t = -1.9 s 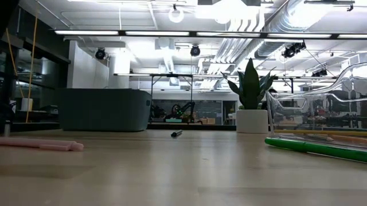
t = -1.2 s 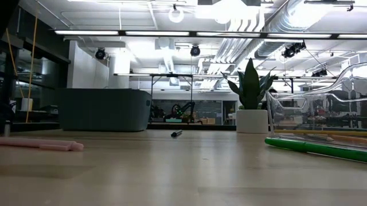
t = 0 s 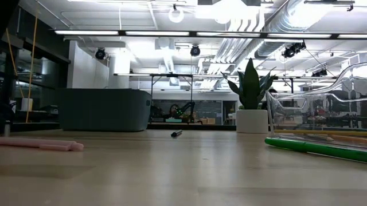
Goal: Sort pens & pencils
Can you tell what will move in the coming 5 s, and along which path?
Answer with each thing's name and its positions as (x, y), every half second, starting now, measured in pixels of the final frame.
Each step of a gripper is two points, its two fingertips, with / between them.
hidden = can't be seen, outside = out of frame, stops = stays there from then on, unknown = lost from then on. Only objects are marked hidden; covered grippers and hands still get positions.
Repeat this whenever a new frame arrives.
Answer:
teal pencil: hidden hidden hidden hidden (310, 26) (332, 71) (325, 95) (328, 132) stops
robot's right gripper: outside outside outside outside (290, 14)/(290, 14) (303, 57)/(303, 57) (307, 76)/(308, 81) (293, 52)/(294, 62) outside/(268, 5) outside outside

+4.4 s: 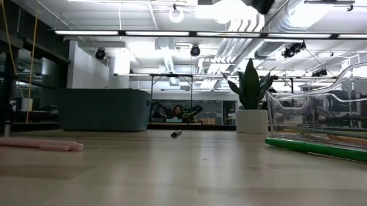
robot's left gripper: outside outside outside outside (80, 3)/outside (69, 17)/(64, 11) (54, 16)/(47, 10) (55, 16)/(47, 9) (50, 14)/(42, 7) (49, 15)/(41, 9) (47, 15)/(37, 8)
robot's right gripper: outside outside outside outside/(162, 0) (171, 54)/(179, 61) (171, 76)/(179, 82) (213, 63)/(227, 69) (284, 65)/(304, 68) (310, 105)/(333, 105) (317, 122)/(340, 121) (315, 132)/(337, 131)

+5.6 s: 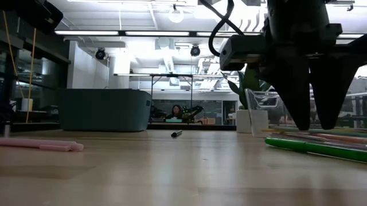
clear plastic container: (317, 110) (317, 110) (317, 110) (317, 110) (317, 110) (317, 110) (318, 111) (321, 111) (324, 112) stops
teal pencil: (321, 132) (321, 132) (321, 132) (321, 132) (321, 132) (321, 132) (322, 132) (324, 133) (326, 133) stops
orange pencil: (342, 138) (342, 139) (342, 139) (342, 139) (342, 139) (342, 139) (342, 139) (342, 139) (339, 139) (334, 138) (332, 138)
robot's right gripper: (305, 132)/(326, 131) (261, 118)/(277, 118) (181, 77)/(190, 81) (184, 78)/(184, 78) (206, 102)/(206, 102) (224, 107)/(224, 107) (237, 109)/(237, 109) (248, 114)/(248, 114) (256, 113)/(256, 113) (263, 112)/(263, 112) (228, 98)/(228, 98)

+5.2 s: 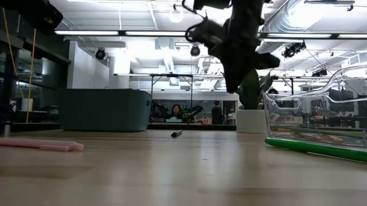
yellow pencil: (322, 132) (322, 132) (322, 132) (322, 132) (322, 132) (322, 132) (317, 131) (310, 130) stops
orange pencil: (332, 138) (332, 138) (332, 138) (332, 138) (332, 138) (332, 138) (313, 136) (290, 133) stops
robot's left gripper: (53, 14)/(45, 7) (53, 14)/(45, 7) (51, 17)/(43, 11) (50, 21)/(42, 15) (50, 21)/(41, 16) (44, 22)/(35, 16) (44, 22)/(35, 16) (44, 22)/(35, 16) (44, 22)/(35, 16) (45, 20)/(36, 14) (45, 19)/(36, 12)
robot's right gripper: (230, 93)/(230, 93) (235, 67)/(235, 67) (310, 42)/(310, 42) outside outside outside outside outside (323, 90)/(323, 90) (281, 75)/(293, 81) (301, 88)/(314, 90)

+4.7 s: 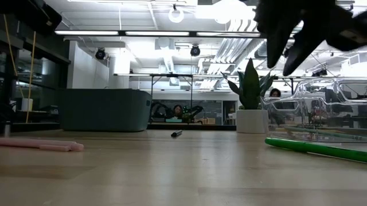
robot's right gripper: (273, 70)/(285, 76) (320, 111)/(336, 112) (323, 117)/(337, 117) (315, 132)/(328, 132) (335, 133)/(350, 133) (329, 132)/(344, 133) (326, 136)/(340, 136) (307, 144)/(320, 145) (313, 144)/(326, 144) (304, 149)/(317, 149) (306, 157)/(318, 156)

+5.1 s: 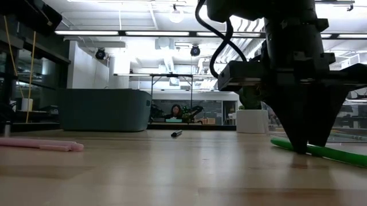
green pen: (321, 151) (315, 152) (221, 117) (165, 67) (123, 16) hidden hidden hidden hidden (8, 110) (8, 132)
robot's left gripper: (45, 21)/(36, 15) (46, 20)/(36, 15) (54, 10)/(46, 3) outside outside outside outside outside outside outside outside
robot's right gripper: (304, 157)/(317, 157) (304, 157)/(305, 157) (215, 122)/(216, 123) (139, 61)/(140, 62) (115, 8)/(115, 9) outside outside outside stops

